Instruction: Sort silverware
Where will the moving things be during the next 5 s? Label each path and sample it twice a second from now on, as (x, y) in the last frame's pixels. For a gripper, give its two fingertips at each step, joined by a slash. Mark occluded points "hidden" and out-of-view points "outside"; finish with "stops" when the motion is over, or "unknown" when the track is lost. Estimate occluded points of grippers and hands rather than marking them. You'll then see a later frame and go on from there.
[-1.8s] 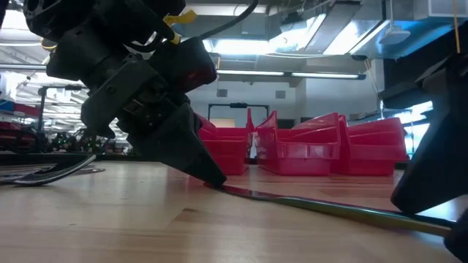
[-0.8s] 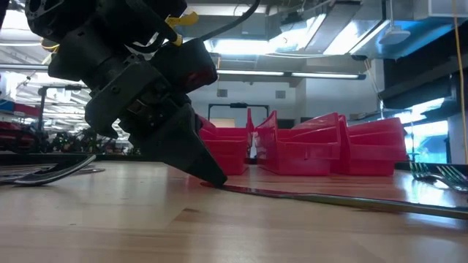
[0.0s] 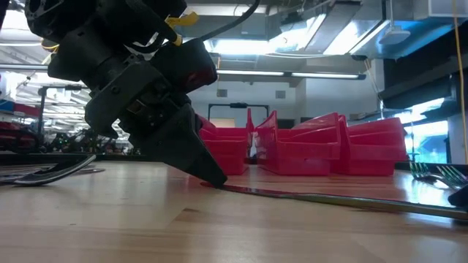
robot's left gripper: (214, 197)/(214, 197) (217, 194)/(217, 194) (220, 193)/(220, 193) (221, 192)/(221, 192) (221, 192)/(221, 192) (221, 191)/(221, 191) (219, 192)/(219, 192) (220, 192)/(220, 192) (220, 192)/(220, 192) (243, 119)/(243, 119) (247, 53)/(247, 53)
robot's right gripper: outside/(458, 231) (440, 253)/(432, 231) (428, 255)/(422, 230) (425, 252)/(421, 232) (424, 247)/(422, 233) (423, 244)/(422, 236) stops

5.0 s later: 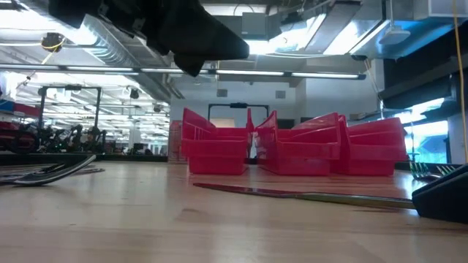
iridescent table knife: (329, 198) (329, 198) (331, 197) (333, 195) (334, 159) (335, 114) (336, 69) (340, 32) (355, 37) (352, 66) (360, 94)
robot's left gripper: (247, 53)/(247, 53) (251, 46)/(251, 46) (251, 46)/(251, 46) (251, 52)/(251, 52) (249, 55)/(249, 55) (251, 49)/(251, 49) outside outside outside outside outside
robot's right gripper: (420, 243)/(420, 236) (421, 244)/(420, 238) (420, 240)/(420, 235) (423, 218)/(422, 214) (424, 199)/(424, 197) (416, 159)/(416, 159) (403, 58)/(403, 63) (376, 21)/(379, 25) (374, 30)/(378, 32) (367, 58)/(373, 59) (368, 90)/(374, 90)

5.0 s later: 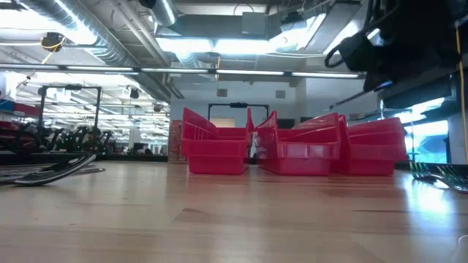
robot's left gripper: outside outside outside outside outside outside outside outside (209, 12)/(209, 12) (207, 18)/(207, 18) (213, 30)/(213, 30)
robot's right gripper: (368, 90)/(374, 90) (357, 119)/(362, 119) (354, 132)/(360, 133) (353, 133)/(361, 133) (345, 127)/(354, 127) (335, 90)/(342, 89) (357, 56)/(365, 58) (428, 94)/(436, 97) outside outside (457, 167)/(461, 172)

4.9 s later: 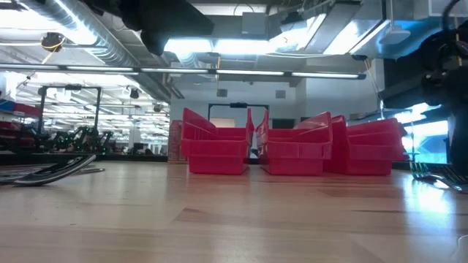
iridescent fork: (459, 180) (459, 180) (459, 180) (459, 180) (459, 180) (460, 180) (459, 180) (455, 179) (452, 163) (431, 128) (398, 86)
robot's left gripper: (213, 30)/(213, 30) (213, 37)/(213, 37) (214, 45)/(214, 45) (213, 46)/(213, 46) (211, 50)/(211, 50) (210, 54)/(210, 54) (210, 53)/(210, 53) (210, 54)/(210, 54) (210, 54)/(210, 54) (210, 52)/(210, 52) (218, 40)/(220, 24)
robot's right gripper: (458, 167)/(462, 171) (455, 167)/(460, 173) (456, 177)/(462, 186) (454, 172)/(460, 184) (449, 171)/(455, 183) (448, 176)/(452, 184) (446, 185)/(449, 188) (441, 180)/(441, 180) (443, 169)/(443, 169) (424, 130)/(424, 130) (376, 65)/(376, 65)

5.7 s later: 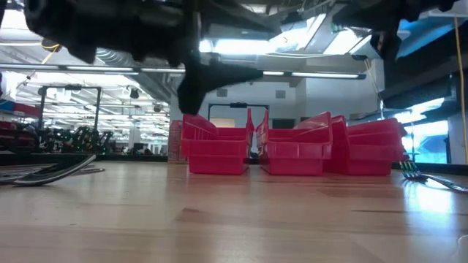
iridescent fork: (351, 28) (329, 18) (308, 7) (301, 9) (304, 11) (306, 11) (307, 11) (306, 11) (304, 12) (296, 14) (273, 38)
robot's left gripper: (263, 73)/(273, 32) (308, 63)/(318, 17) (309, 76)/(321, 33) (317, 24)/outside (315, 21)/outside (314, 17)/outside (314, 2)/(314, 1) (313, 5)/(313, 4) (310, 10)/(310, 10) (305, 17)/(305, 17) (259, 40)/(259, 40)
robot's right gripper: (334, 20)/(334, 20) (311, 32)/(311, 32) (298, 2)/(298, 2) outside outside outside outside outside outside outside/(327, 11) outside/(330, 18)

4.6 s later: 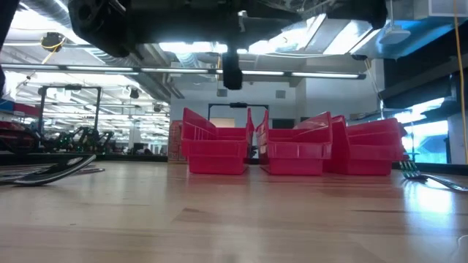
iridescent fork: (295, 14) (267, 44) (246, 65) (246, 55) (244, 61) (235, 74) (233, 88) (231, 102) (230, 112) hidden hidden
red plastic bin: (217, 144) (216, 141) (219, 140) (230, 144) stops
robot's left gripper: (297, 16)/(297, 16) (255, 50)/(255, 50) (246, 83)/(246, 83) (247, 69)/(247, 69) (244, 80)/(244, 80) (220, 90)/(220, 90) (214, 99)/(214, 99) (215, 102)/(215, 102) (226, 97)/(229, 96) (229, 103)/(235, 101) (232, 67)/(238, 63)
robot's right gripper: outside/(328, 14) outside/(330, 20) (322, 35)/(322, 57) (318, 44)/(317, 66) (314, 37)/(314, 60) (314, 36)/(314, 60) (313, 36)/(314, 60) (315, 35)/(315, 60) (327, 29)/(321, 58) (333, 32)/(325, 61) outside/(317, 30)

